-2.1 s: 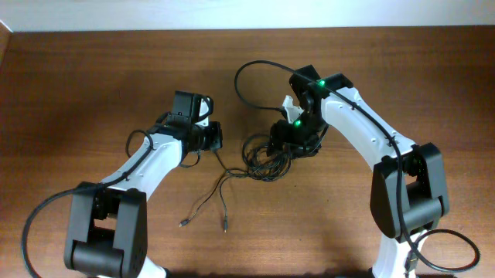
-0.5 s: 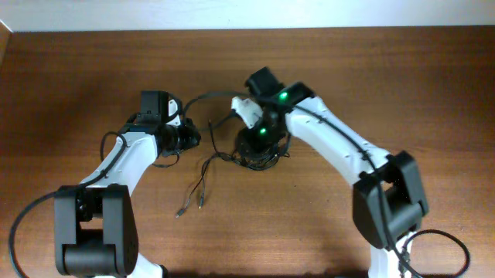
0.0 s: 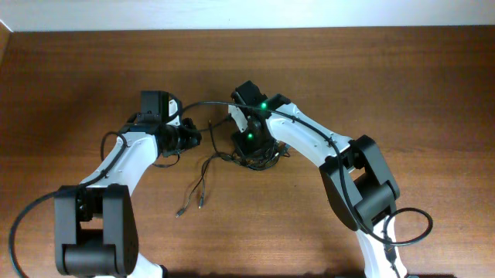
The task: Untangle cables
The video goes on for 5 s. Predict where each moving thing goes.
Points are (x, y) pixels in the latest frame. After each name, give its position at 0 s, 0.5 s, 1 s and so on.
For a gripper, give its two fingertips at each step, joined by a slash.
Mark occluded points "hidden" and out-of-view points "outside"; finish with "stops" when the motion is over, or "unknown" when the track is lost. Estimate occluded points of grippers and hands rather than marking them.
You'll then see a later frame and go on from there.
thick black USB cable: (259, 153) (255, 136) (251, 124) (236, 126) (204, 131) (214, 131) (218, 132) (264, 137) (294, 141) (278, 142) (262, 144)
thin black cable with large USB plug: (232, 161) (233, 150) (233, 142) (226, 146) (211, 159) (216, 162) (219, 162) (254, 164) (277, 167) (265, 170) (254, 173)
thin black cable with small silver plug: (224, 164) (223, 154) (222, 147) (216, 150) (202, 160) (207, 164) (210, 164) (247, 166) (271, 168) (259, 170) (247, 173)
robot's left gripper: (191, 141)/(200, 137) (206, 133)/(217, 130) (224, 127)/(226, 132) (239, 122)/(239, 122) (192, 135)/(192, 135) (216, 126)/(217, 126) (216, 126)/(217, 126) (204, 136)/(206, 135) (200, 134)/(217, 128) (239, 139)/(251, 139) (251, 155)/(261, 156)
robot's right gripper: (238, 154)/(247, 149) (236, 122)/(236, 122) (238, 110)/(238, 110) (234, 112)/(234, 112) (333, 121)/(340, 124) (246, 121)/(259, 125) (215, 123)/(224, 128) (256, 132)/(257, 132) (298, 137)/(299, 137) (264, 139)/(265, 139) (264, 139)/(264, 139)

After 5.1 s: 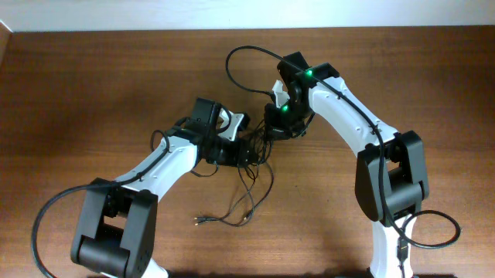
thick black USB cable: (258, 144) (257, 144) (255, 144) (254, 144) (294, 146) (349, 149) (367, 153) (365, 157) (368, 158) (368, 158) (374, 158)
thin black cable with large USB plug: (251, 174) (246, 171) (239, 167) (231, 162) (225, 155) (219, 147) (229, 146) (242, 150) (247, 151) (255, 151) (261, 153)
thin black cable with small silver plug: (244, 174) (239, 171) (230, 167) (222, 162) (208, 153) (193, 144) (194, 145) (204, 150) (209, 151) (216, 151) (222, 152)
robot's left gripper: (249, 157)/(258, 158) (247, 159)/(257, 161) (250, 166)/(257, 167) (217, 129)/(217, 129) (146, 137)/(146, 137) (113, 137)/(113, 137) (93, 148)/(93, 148) (104, 134)/(127, 108) (234, 137)/(234, 137) (231, 139)/(232, 139) (210, 136)/(210, 136)
robot's right gripper: (264, 139)/(264, 139) (264, 139)/(264, 139) (264, 139)/(264, 139) (268, 139)/(268, 139) (323, 146)/(323, 146) (406, 145)/(407, 145) (444, 156)/(444, 156) (380, 135)/(416, 149) (350, 148)/(363, 151) (331, 156)/(348, 158) (365, 178)/(386, 184)

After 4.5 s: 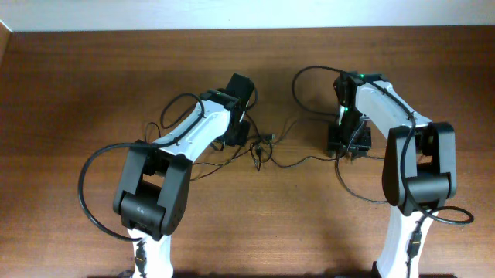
thick black USB cable: (368, 158) (375, 158) (382, 157) (383, 158) (380, 157) (363, 152) (334, 154) (334, 153) (333, 154) (334, 162) (342, 169)
thin black cable with large USB plug: (255, 151) (262, 153) (268, 154) (270, 155) (268, 156) (253, 162) (228, 176) stops
thin black cable with small silver plug: (217, 151) (222, 152) (228, 153) (229, 153) (228, 154) (217, 164) (192, 176) stops
robot's left gripper: (230, 139)/(231, 139) (210, 137)/(210, 137) (210, 136)/(211, 136) (209, 136)/(212, 136) (209, 136)/(212, 136) (210, 137)/(210, 137) (187, 135)/(194, 133) (222, 124)/(238, 130) (243, 136)/(253, 142) (243, 136)/(252, 142) (240, 143)/(253, 154)
robot's right gripper: (333, 157)/(350, 159) (364, 178)/(386, 184) (363, 149)/(374, 152) (346, 143)/(356, 144) (357, 134)/(357, 134) (309, 136)/(310, 136) (254, 140)/(279, 139) (284, 138)/(309, 148) (294, 157)/(307, 169) (300, 167)/(300, 167) (326, 169)/(326, 169)

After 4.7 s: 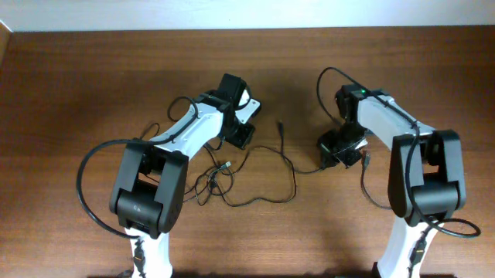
thick black USB cable: (334, 166) (347, 171) (359, 177) (370, 173) (392, 156) (419, 135) (429, 135) (435, 139) (439, 142) (443, 145) (444, 145)
thin black cable with large USB plug: (232, 179) (226, 172) (220, 165) (217, 163) stops
robot's left gripper: (236, 134)/(250, 141) (244, 153)/(252, 160) (222, 132)/(223, 133) (208, 129)/(214, 130) (202, 128)/(214, 130) (202, 128)/(215, 130) (202, 128)/(215, 130) (202, 128)/(215, 130) (199, 127)/(223, 131) (171, 129)/(171, 129) (154, 138)/(157, 136)
robot's right gripper: (323, 168)/(323, 169) (326, 168)/(327, 168) (349, 176)/(349, 176) (384, 151)/(397, 157) (388, 176)/(391, 177) (429, 90)/(429, 90) outside (474, 108)/(481, 107) (397, 115)/(425, 119) (322, 134)/(343, 138) (231, 158)/(251, 154)

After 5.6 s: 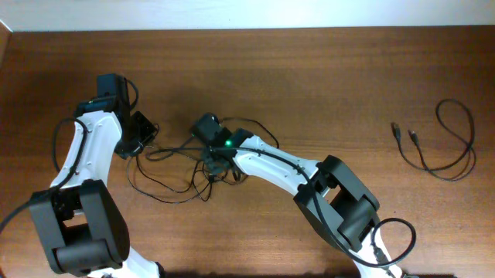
thin black cable with large USB plug: (217, 162) (249, 139) (249, 136) (248, 135) (244, 139) (237, 97) (257, 50) (252, 61) (246, 71) (241, 81) (238, 81)
thin black cable with small silver plug: (184, 173) (218, 148) (218, 148) (216, 148) (210, 148) (224, 124) (240, 77) (242, 93) (244, 109) (246, 125) (246, 128)
robot's left gripper: (142, 148)/(148, 143) (143, 149)/(151, 141) (140, 152)/(159, 135) (141, 152)/(160, 135) (151, 141)/(177, 119) (151, 141)/(177, 120) (151, 141)/(178, 120) (162, 131)/(188, 115) (213, 111)/(222, 124) (235, 110)/(242, 129) (238, 111)/(247, 131)
robot's right gripper: (216, 158)/(224, 153) (285, 138)/(285, 138) (234, 151)/(257, 145) (220, 159)/(231, 152) (206, 116)/(206, 116) (255, 32)/(255, 32) outside outside outside outside outside

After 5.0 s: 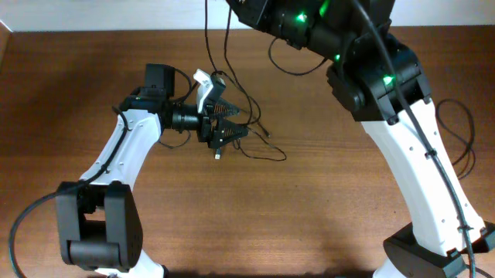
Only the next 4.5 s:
thin black cable with large USB plug: (238, 81) (241, 62) (249, 54) (271, 69) (302, 106) (318, 134) (303, 131) (288, 128) (290, 129) (297, 129)
thin black cable with small silver plug: (246, 128) (249, 122) (203, 133) (188, 133) (187, 133) (182, 134) stops
robot's left gripper: (238, 111)/(247, 131) (244, 121)/(244, 122) (198, 125)/(198, 125) (171, 128)/(171, 128) (171, 129)/(171, 129) (165, 130)/(165, 130) stops
robot's right gripper: outside outside outside outside (350, 76)/(350, 76) (345, 135)/(345, 135) (285, 142)/(285, 142) (269, 111)/(270, 111) (277, 107)/(304, 107) (292, 103)/(325, 106)

